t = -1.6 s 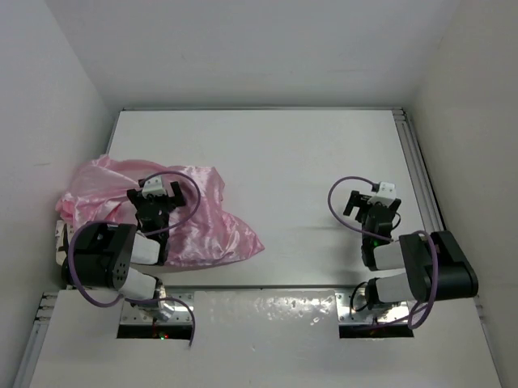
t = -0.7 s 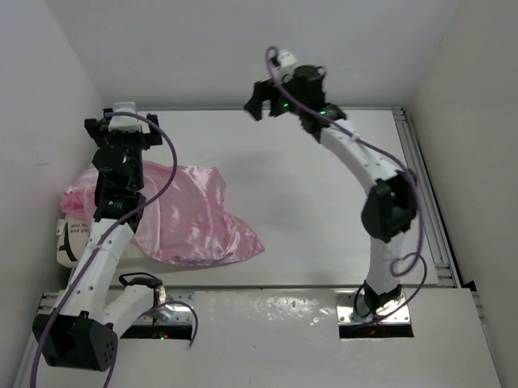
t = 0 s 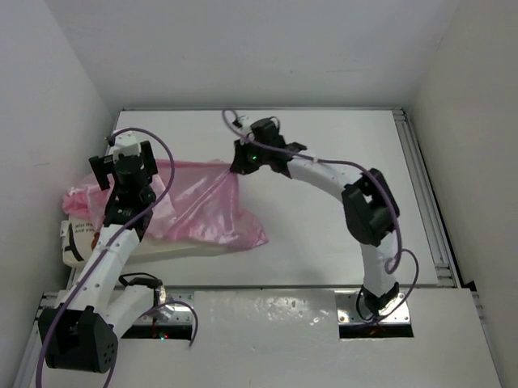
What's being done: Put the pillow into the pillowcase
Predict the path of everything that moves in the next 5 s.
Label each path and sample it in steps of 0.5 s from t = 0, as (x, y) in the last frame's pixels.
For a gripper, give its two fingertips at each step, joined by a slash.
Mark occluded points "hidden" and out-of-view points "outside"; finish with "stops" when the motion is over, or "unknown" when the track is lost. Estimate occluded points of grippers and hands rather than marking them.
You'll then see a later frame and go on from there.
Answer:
cream pillow with bear print: (146, 220) (198, 215) (241, 212) (236, 208) (192, 191) (170, 181) stops
pink satin pillowcase: (172, 204) (250, 178) (314, 157) (311, 153) (275, 129) (256, 148) (267, 179) (269, 179) (271, 182) (283, 184) (306, 185)
robot's left gripper: (103, 166)/(137, 155) (119, 158)/(154, 157) (170, 180)/(196, 191) (201, 183)/(204, 185) (140, 160)/(141, 160) (174, 128)/(196, 145) (203, 139)/(221, 156) (201, 157)/(221, 179) (221, 174)/(222, 176) (218, 140)/(219, 142) (221, 132)/(223, 133)
robot's right gripper: (233, 168)/(234, 167) (331, 119)/(358, 122) (271, 151)/(294, 142) (261, 149)/(262, 149) (258, 71)/(259, 70) (300, 91)/(304, 92) (314, 160)/(325, 161) (262, 162)/(285, 154) (276, 171)/(276, 170) (326, 142)/(327, 142) (373, 105)/(374, 105)

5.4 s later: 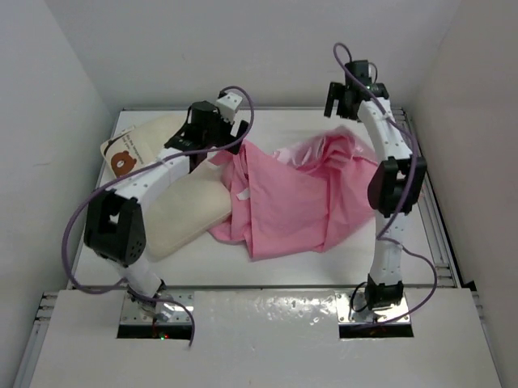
cream pillow with bear print: (168, 183) (168, 183) (168, 182) (163, 186) (167, 194) (168, 194) (164, 195) (169, 199) (183, 196) (186, 192) (184, 190)
pink satin pillowcase: (301, 194) (308, 194) (313, 193) (323, 187) (329, 181) (329, 181) (331, 180) stops
robot's left gripper: (217, 125)/(243, 139) (179, 130)/(210, 138) (189, 208)/(205, 233) (179, 223)/(180, 226) (169, 180)/(188, 208) (177, 136)/(206, 139) (181, 168)/(183, 168) (202, 190)/(203, 193) (209, 181)/(213, 210) (196, 145)/(207, 169) (205, 167)/(206, 168)
robot's right gripper: (331, 115)/(358, 119) (284, 142)/(292, 140) (252, 205)/(270, 199) (280, 199)/(281, 199) (285, 186)/(288, 186) (287, 187)/(290, 187) (289, 190)/(289, 190) (304, 168)/(306, 168) (300, 165)/(322, 166) (283, 158)/(296, 159) (291, 161)/(292, 162)

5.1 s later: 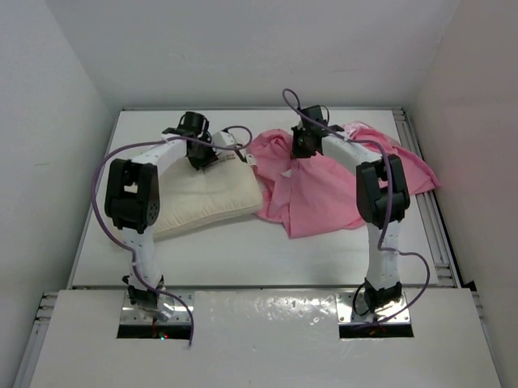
cream pillow with bear print: (184, 190) (186, 195) (186, 197) (188, 196) (193, 193) (193, 193) (192, 193) (192, 194) (193, 196) (208, 196) (193, 204)
robot's left gripper: (205, 165)/(206, 166) (205, 162)/(205, 163) (212, 171)/(212, 173) (209, 165)/(210, 166) (216, 162)/(216, 163) (215, 162)/(215, 163) (212, 161)/(212, 163) (212, 162)/(213, 163) (215, 166)/(215, 167) (228, 164)/(229, 165) (211, 174)/(212, 176)
robot's right gripper: (294, 156)/(294, 156) (289, 146)/(310, 146) (290, 188)/(300, 186) (289, 203)/(290, 202) (303, 202)/(310, 201) (290, 156)/(300, 156) (286, 159)/(298, 158) (294, 170)/(296, 169) (302, 153)/(303, 152) (288, 162)/(303, 159) (283, 146)/(294, 145)

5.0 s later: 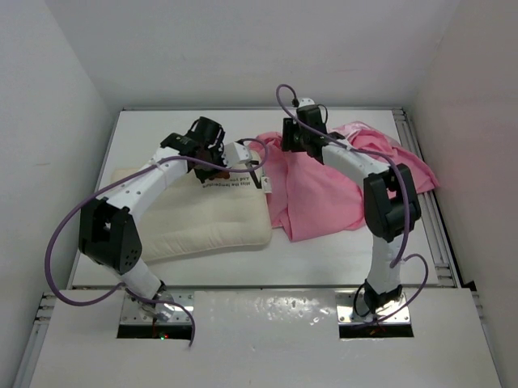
cream pillow with bear print: (191, 205) (191, 205) (194, 205) (208, 203) (218, 195) (217, 182) (217, 172) (219, 175) (219, 174) (222, 174) (225, 177)
robot's left gripper: (211, 174)/(212, 176) (211, 174)/(211, 176) (213, 175)/(213, 176) (233, 168)/(234, 169) (243, 169)/(243, 170) (234, 151)/(235, 152) (239, 146)/(240, 147) (241, 148)/(242, 149) (242, 146)/(243, 147) (246, 144)/(247, 145) (244, 136)/(263, 147)
robot's right gripper: (282, 144)/(294, 143) (283, 143)/(292, 143) (294, 146)/(295, 146) (290, 135)/(290, 135) (276, 158)/(277, 157) (276, 165)/(277, 165) (276, 154)/(298, 152) (301, 180)/(319, 180) (298, 178)/(300, 178) (286, 180)/(286, 180) (286, 162)/(303, 166)

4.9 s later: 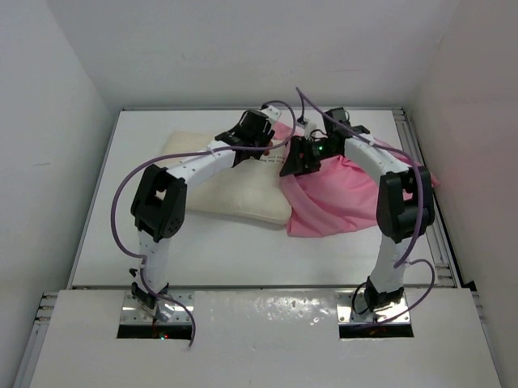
robot's left gripper: (246, 140)/(257, 148) (243, 127)/(262, 145) (231, 179)/(242, 199) (229, 180)/(243, 199) (229, 182)/(244, 199) (231, 181)/(246, 198) (233, 179)/(248, 196) stops
robot's right gripper: (281, 174)/(292, 175) (317, 149)/(328, 151) (292, 211)/(301, 210) (287, 218)/(296, 219) (287, 223)/(297, 224) (289, 226)/(299, 226) (300, 237)/(311, 236) (294, 234)/(305, 233) (301, 236)/(301, 235) (285, 230)/(285, 230) (272, 241)/(293, 225)

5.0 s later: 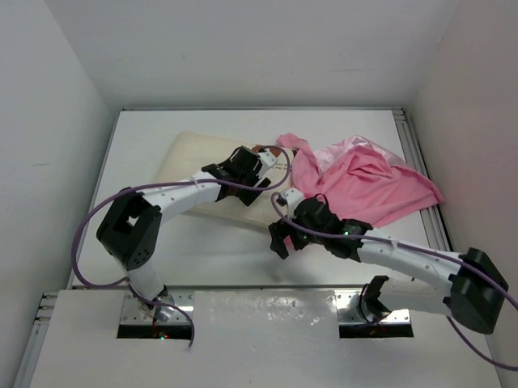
cream pillow with bear print: (228, 180) (228, 180) (227, 179) (244, 183) (256, 203) (251, 220) (257, 220) (262, 219) (269, 220) (256, 227) (253, 228)
pink satin pillowcase: (356, 186) (353, 191) (353, 191) (353, 166) (330, 141) (296, 136) (284, 136) (272, 137) (250, 140) (233, 145) (233, 144)
robot's left gripper: (234, 178)/(251, 195) (235, 151)/(257, 170) (147, 160)/(166, 165) (183, 193)/(193, 206) (239, 227)/(238, 252) (221, 162)/(226, 170) (203, 139)/(222, 152) (218, 162)/(219, 162) (202, 195)/(204, 198) (208, 134)/(224, 155) (232, 155)/(234, 157)
robot's right gripper: (272, 246)/(293, 229) (290, 179)/(317, 183) (278, 175)/(300, 177) (281, 148)/(287, 148) (251, 147)/(257, 146) (233, 163)/(248, 158) (262, 153)/(288, 151) (282, 200)/(300, 202) (278, 180)/(279, 180) (268, 189)/(269, 189) (262, 186)/(277, 187)

